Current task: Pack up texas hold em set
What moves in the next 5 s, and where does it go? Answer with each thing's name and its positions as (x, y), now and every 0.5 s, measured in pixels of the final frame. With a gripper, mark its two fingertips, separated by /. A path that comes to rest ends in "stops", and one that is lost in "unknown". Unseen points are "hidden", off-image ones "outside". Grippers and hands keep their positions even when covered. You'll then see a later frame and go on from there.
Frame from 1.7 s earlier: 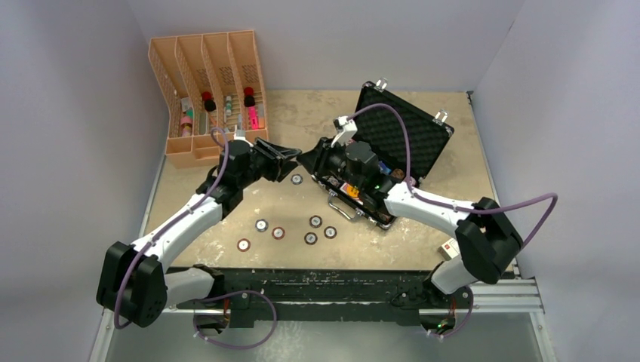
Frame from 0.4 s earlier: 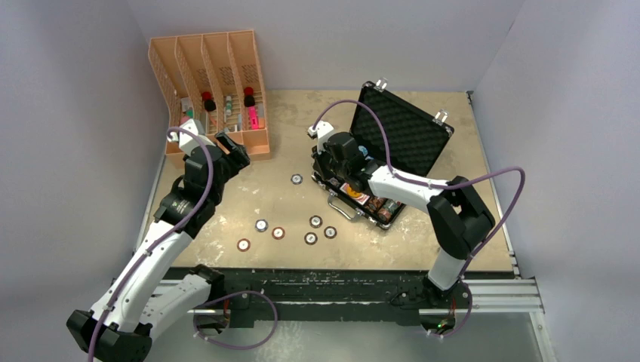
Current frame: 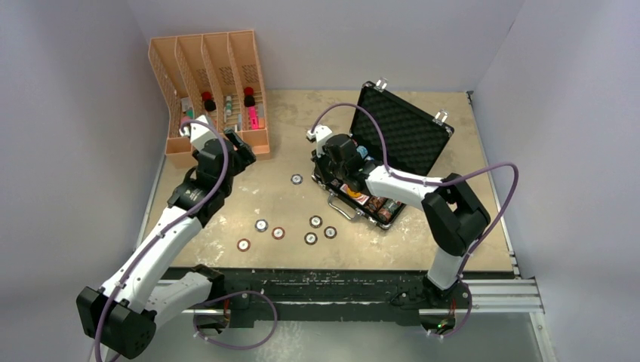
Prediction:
blue and white poker chip: (296, 179) (296, 179) (296, 179) (296, 179) (296, 179) (296, 179) hidden hidden hidden (309, 198) (309, 199)
robot's right gripper: (316, 170)/(317, 170) (322, 171)/(323, 171) (320, 170)/(321, 169) (320, 170)/(327, 164) (319, 166)/(321, 165) (289, 169)/(301, 161) (290, 184)/(303, 174) (291, 181)/(300, 174) (298, 190)/(306, 183) (304, 203)/(314, 194) (305, 203)/(315, 194)

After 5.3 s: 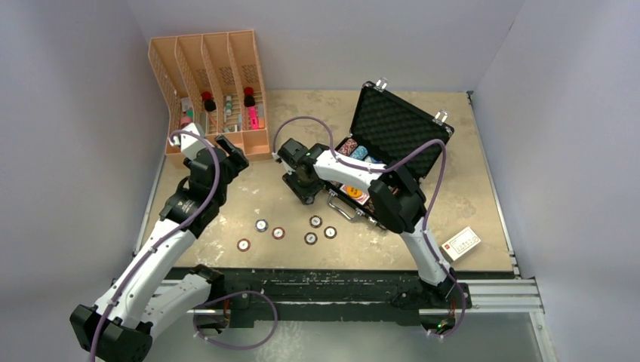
blue and white poker chip: (309, 199) (308, 192) (307, 177) (307, 164) (305, 159) (306, 157) (308, 149) (311, 148) (312, 153) hidden hidden
robot's left gripper: (221, 162)/(239, 150) (243, 177)/(262, 167) (273, 180)/(288, 175) (290, 172)/(303, 171) (302, 161)/(309, 161) (303, 158)/(304, 158) (304, 145)/(305, 145) (308, 149)/(308, 150) (308, 152)/(309, 153) (265, 147)/(278, 147) (252, 157)/(265, 154)
robot's right gripper: (305, 202)/(313, 195) (309, 200)/(317, 194) (302, 172)/(312, 170) (306, 158)/(316, 161) (303, 155)/(312, 159) (303, 154)/(313, 158) (319, 138)/(333, 129) (316, 154)/(322, 140) (313, 152)/(313, 152) (325, 150)/(325, 150) (337, 171)/(337, 171)

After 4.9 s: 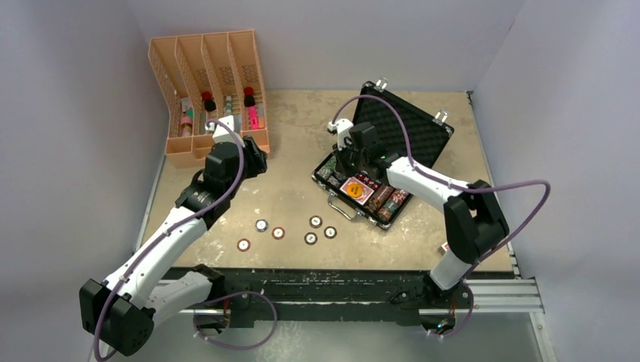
robot's left gripper: (252, 156)/(265, 154) (255, 161)/(268, 159) (257, 162)/(269, 160) (217, 140)/(233, 133) (202, 137)/(222, 127) (206, 140)/(226, 130) (206, 140)/(228, 130) (207, 141)/(228, 130) (208, 144)/(234, 132) (249, 155)/(271, 150) (290, 159)/(305, 159)
robot's right gripper: (337, 168)/(337, 168) (338, 174)/(340, 172) (336, 172)/(338, 172) (278, 195)/(292, 183) (250, 231)/(265, 213) (257, 227)/(266, 217) (257, 226)/(265, 218) (259, 226)/(267, 217) (269, 221)/(277, 213) (304, 149)/(314, 150) (297, 144)/(305, 148)

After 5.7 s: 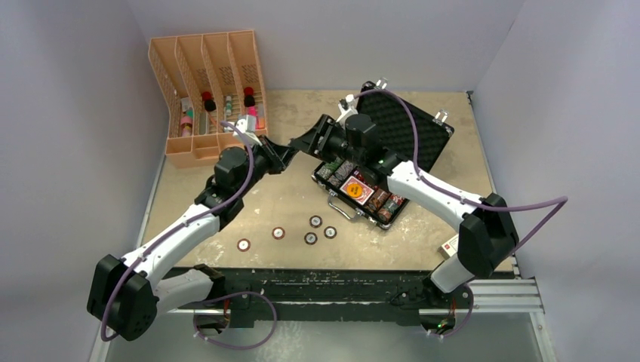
blue and white poker chip: (293, 144) (303, 150) (311, 164) (312, 171) (316, 166) (324, 157) hidden hidden hidden hidden hidden
robot's left gripper: (295, 148)/(296, 148) (304, 152)/(305, 153) (311, 170)/(312, 172) (310, 175)/(311, 176) (290, 159)/(301, 165) (241, 146)/(259, 145) (240, 148)/(259, 147) (240, 148)/(259, 147) (241, 148)/(259, 147) (241, 149)/(260, 147) (236, 152)/(258, 148)
robot's right gripper: (292, 143)/(302, 149) (311, 138)/(324, 126) (315, 164)/(317, 148) (313, 170)/(313, 168) (315, 160)/(315, 160) (329, 161)/(330, 161) (330, 180)/(330, 180) (335, 177)/(335, 177) (334, 177)/(335, 176) (331, 180)/(335, 175) (316, 186)/(327, 177)

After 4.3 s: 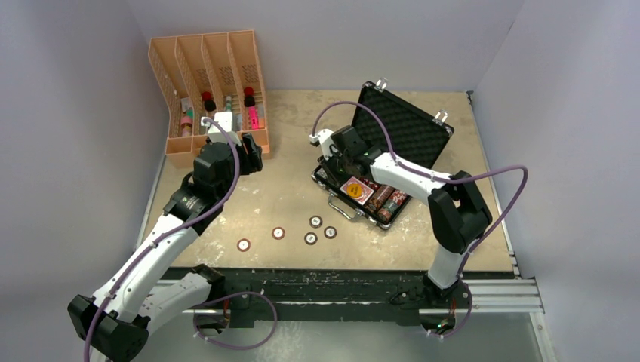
brown and white poker chip: (315, 221) (315, 221) (315, 221) (315, 221) (315, 221) hidden (290, 162) (292, 153) (290, 150) (292, 152) (307, 163)
robot's left gripper: (241, 148)/(259, 147) (239, 149)/(259, 146) (234, 153)/(257, 149) (231, 152)/(254, 148) (227, 150)/(250, 145) (244, 163)/(268, 158) (260, 163)/(280, 160) (278, 161)/(293, 160) (288, 151)/(292, 151) (291, 153)/(293, 153) (305, 164)/(306, 165)
robot's right gripper: (330, 180)/(335, 176) (327, 178)/(334, 173) (300, 210)/(319, 196) (308, 221)/(322, 213) (311, 223)/(320, 216) (304, 205)/(314, 201) (291, 158)/(301, 160) (291, 148)/(299, 151) (288, 146)/(296, 149) (305, 142)/(322, 142) (311, 157)/(316, 145)

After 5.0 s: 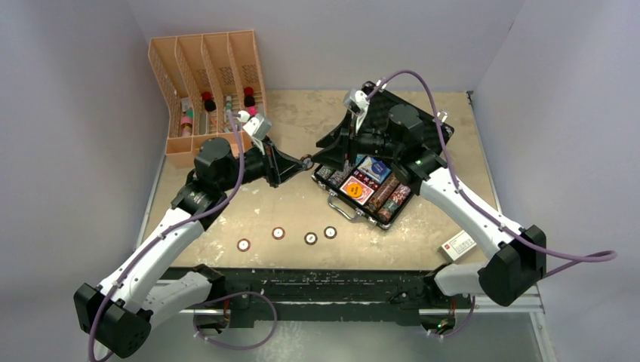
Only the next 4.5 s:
brown and white poker chip: (307, 162) (309, 170) (312, 164) (350, 181) hidden hidden hidden hidden hidden hidden
robot's left gripper: (305, 164)/(306, 164) (308, 172)/(309, 173) (296, 163)/(305, 171) (244, 143)/(263, 144) (242, 146)/(261, 147) (242, 147)/(261, 147) (241, 147)/(261, 147) (241, 147)/(261, 147) (241, 147)/(261, 147) (232, 148)/(253, 146)
robot's right gripper: (311, 156)/(316, 144) (312, 169)/(312, 164) (313, 164)/(313, 164) (353, 177)/(353, 177) (370, 192)/(370, 192) (368, 198)/(369, 198) (371, 199)/(371, 199) (370, 200)/(372, 199) (369, 199)/(372, 197) (327, 189)/(342, 185)

